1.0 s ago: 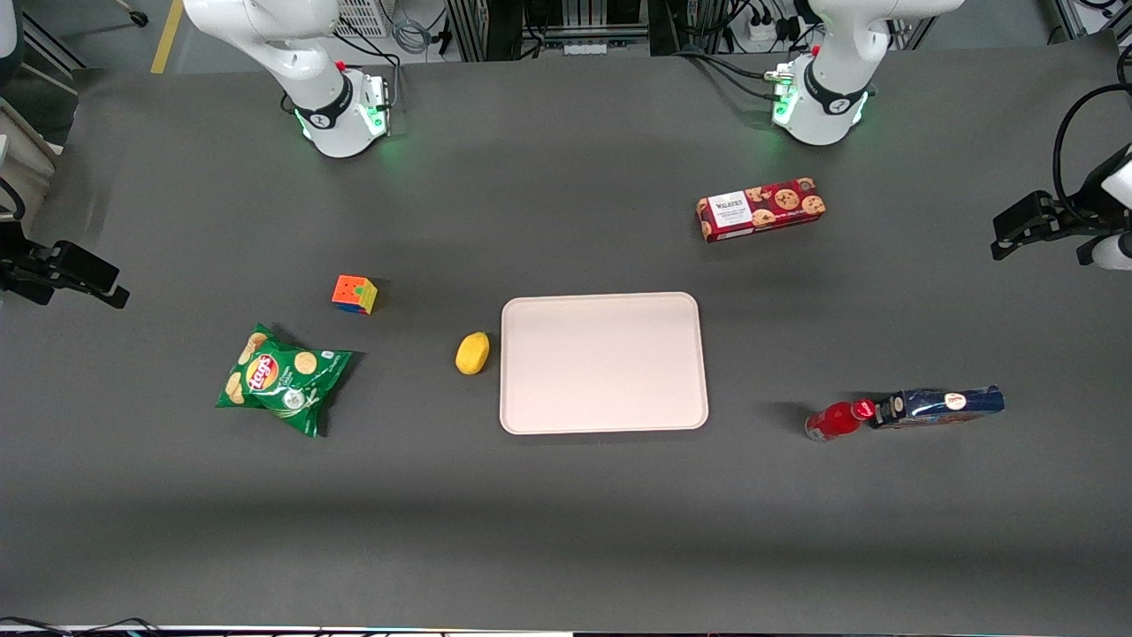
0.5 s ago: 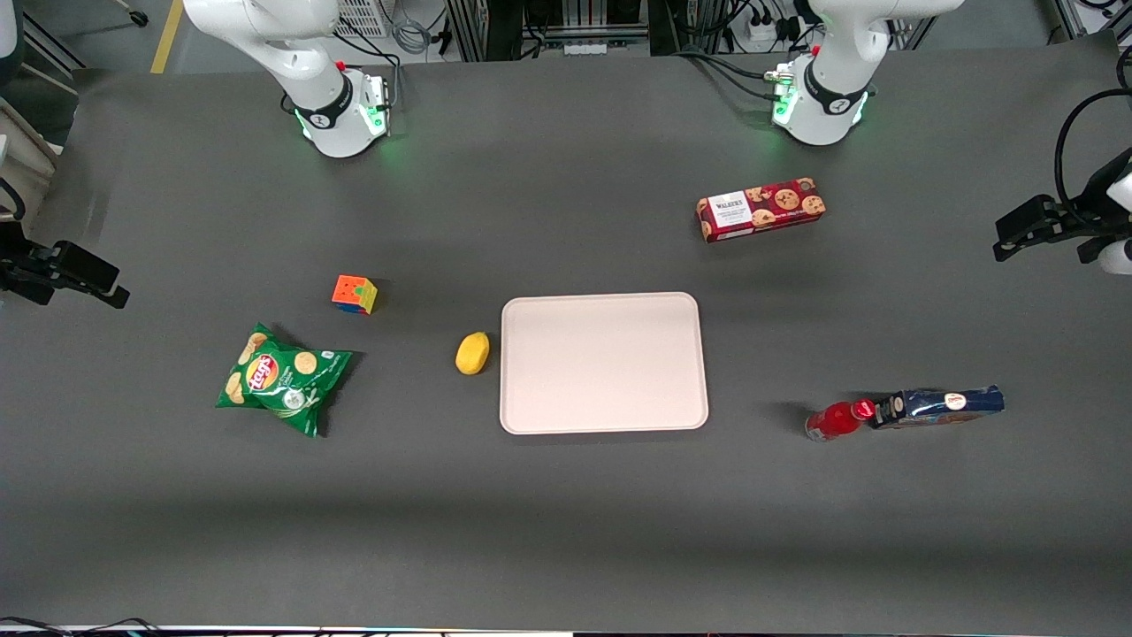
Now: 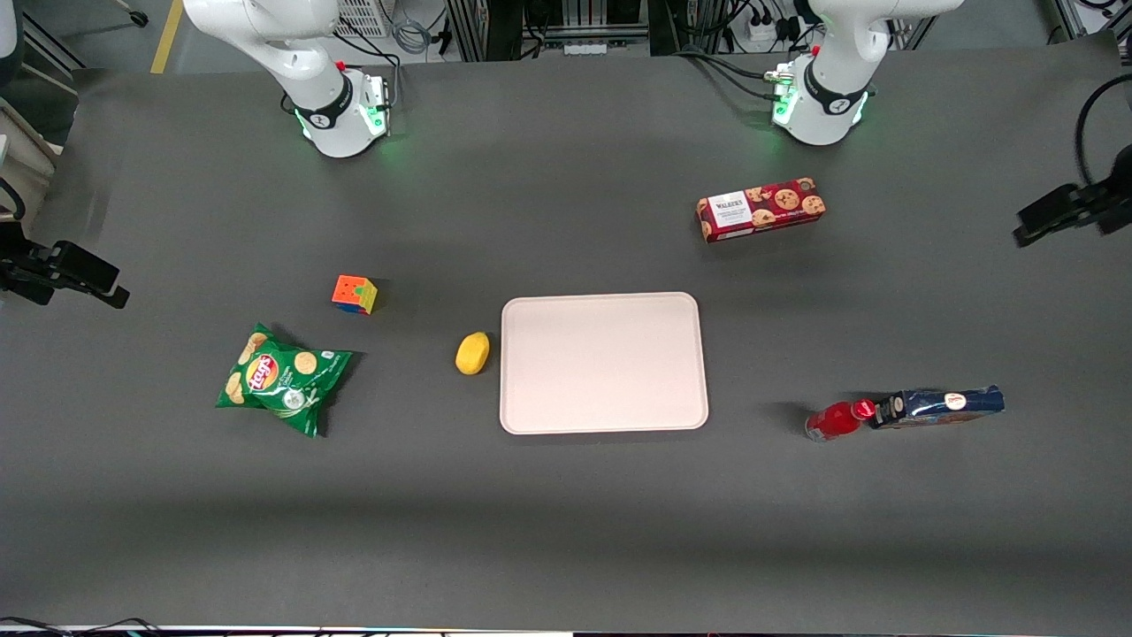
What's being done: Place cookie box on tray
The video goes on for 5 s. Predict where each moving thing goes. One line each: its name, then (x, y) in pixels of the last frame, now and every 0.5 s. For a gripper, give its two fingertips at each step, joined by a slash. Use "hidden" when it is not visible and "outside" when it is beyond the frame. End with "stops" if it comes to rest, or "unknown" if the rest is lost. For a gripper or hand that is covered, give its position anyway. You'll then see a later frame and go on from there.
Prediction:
blue cookie box: (939, 407) (939, 407) (939, 407) (939, 407) (939, 407) (939, 408) (953, 414) (1004, 354) (879, 283) (734, 313) (690, 343)
right gripper: (1021, 221)/(1017, 242) (1088, 223)/(1100, 234) (1029, 356)/(1059, 373) (973, 402)/(987, 430) (939, 402)/(952, 428) (935, 400)/(941, 424) (954, 401)/(953, 423) (1015, 344)/(1009, 362) (882, 273)/(889, 290) (731, 308)/(746, 317) (681, 337)/(701, 344)

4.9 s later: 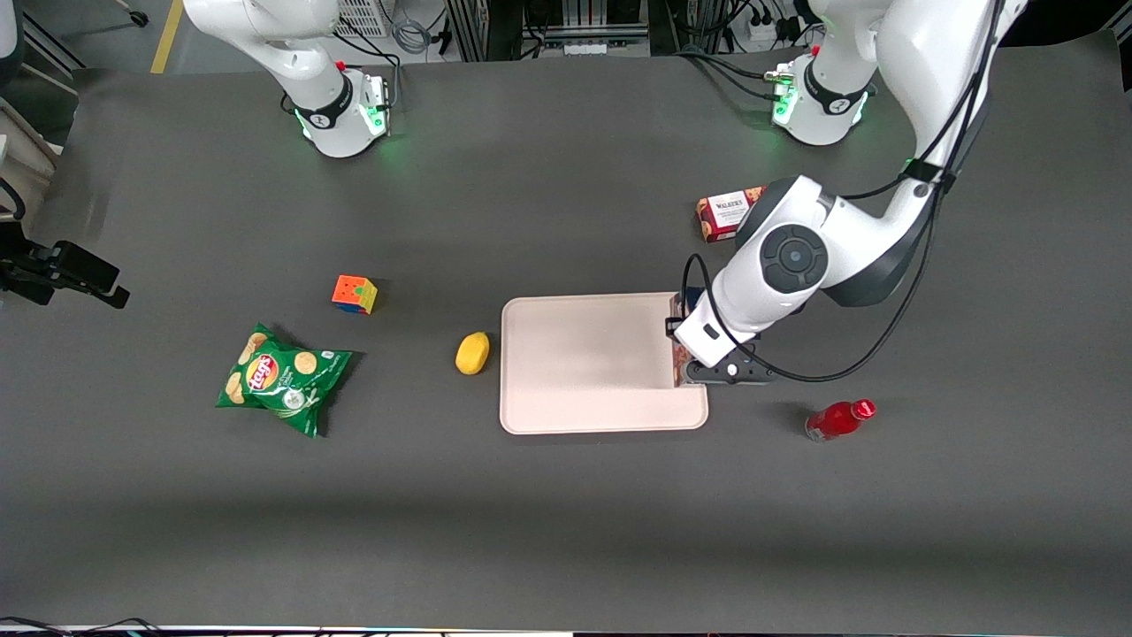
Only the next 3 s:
right gripper: (683, 334)/(702, 341) (672, 349)/(695, 354) (669, 350)/(700, 357) (716, 322)/(747, 333) (843, 248)/(864, 267) (1007, 167)/(1009, 195) (969, 200)/(971, 223)

